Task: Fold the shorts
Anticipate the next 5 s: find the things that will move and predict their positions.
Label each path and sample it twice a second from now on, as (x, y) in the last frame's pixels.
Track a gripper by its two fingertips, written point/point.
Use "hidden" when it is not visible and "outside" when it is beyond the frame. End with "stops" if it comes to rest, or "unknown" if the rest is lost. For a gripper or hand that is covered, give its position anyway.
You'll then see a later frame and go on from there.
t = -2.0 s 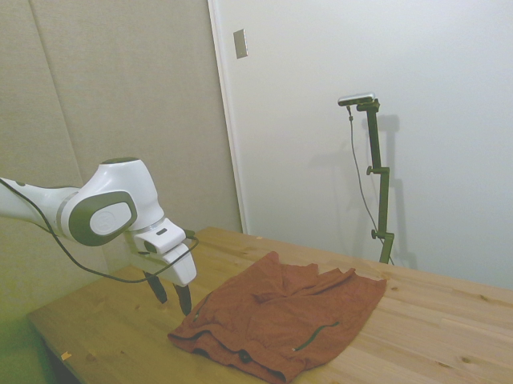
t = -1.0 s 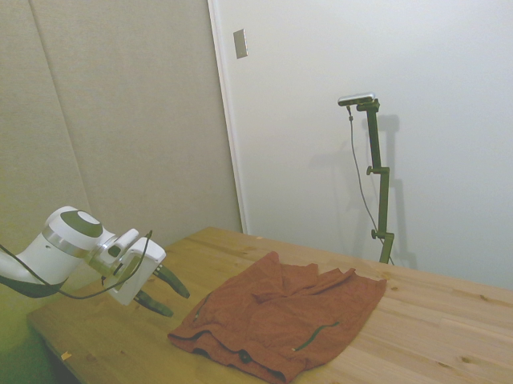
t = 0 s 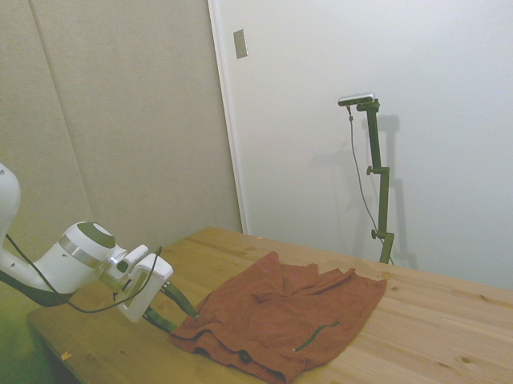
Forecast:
rust-red shorts: (281, 314) (282, 314) (283, 314) (283, 314) (282, 312) (286, 311) (291, 313) (297, 316) (301, 318) stops
gripper: (191, 314)/(177, 331) (197, 315)/(182, 332) (195, 323)/(187, 332) (192, 330)/(190, 331) (191, 300)/(191, 300) (210, 278)/(210, 278) (240, 281)/(240, 281) (276, 323)/(276, 323) (281, 331)/(281, 330) (291, 343)/(279, 330) (297, 354)/(271, 331)

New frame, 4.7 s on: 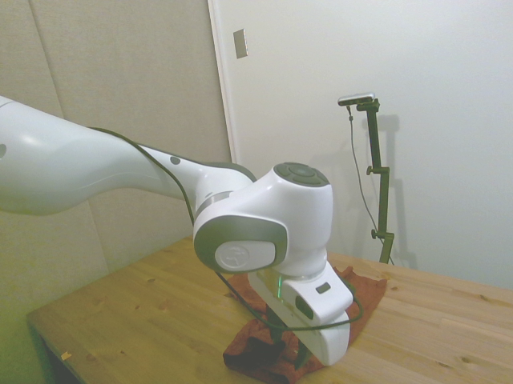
gripper: (296, 366)/(280, 346) (277, 321)/(245, 303) (248, 283)/(223, 288) (231, 271)/(213, 293) (235, 276)/(220, 301) (247, 280)/(231, 304) (260, 276)/(244, 299) (258, 275)/(245, 293) (252, 276)/(245, 286) (249, 279)/(248, 280) (263, 248)/(263, 248)

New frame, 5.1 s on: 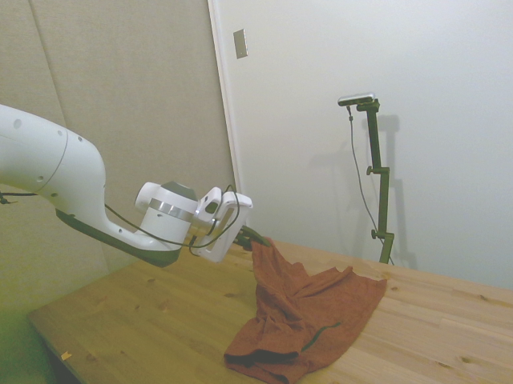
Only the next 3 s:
rust-red shorts: (304, 315) (307, 315) (309, 320) (312, 320) (315, 321) stops
gripper: (272, 243)/(272, 243) (323, 244)/(323, 244) (359, 261)/(359, 261) (395, 258)/(387, 263) (439, 236)/(415, 249) (359, 225)/(329, 234) (232, 278)/(206, 265)

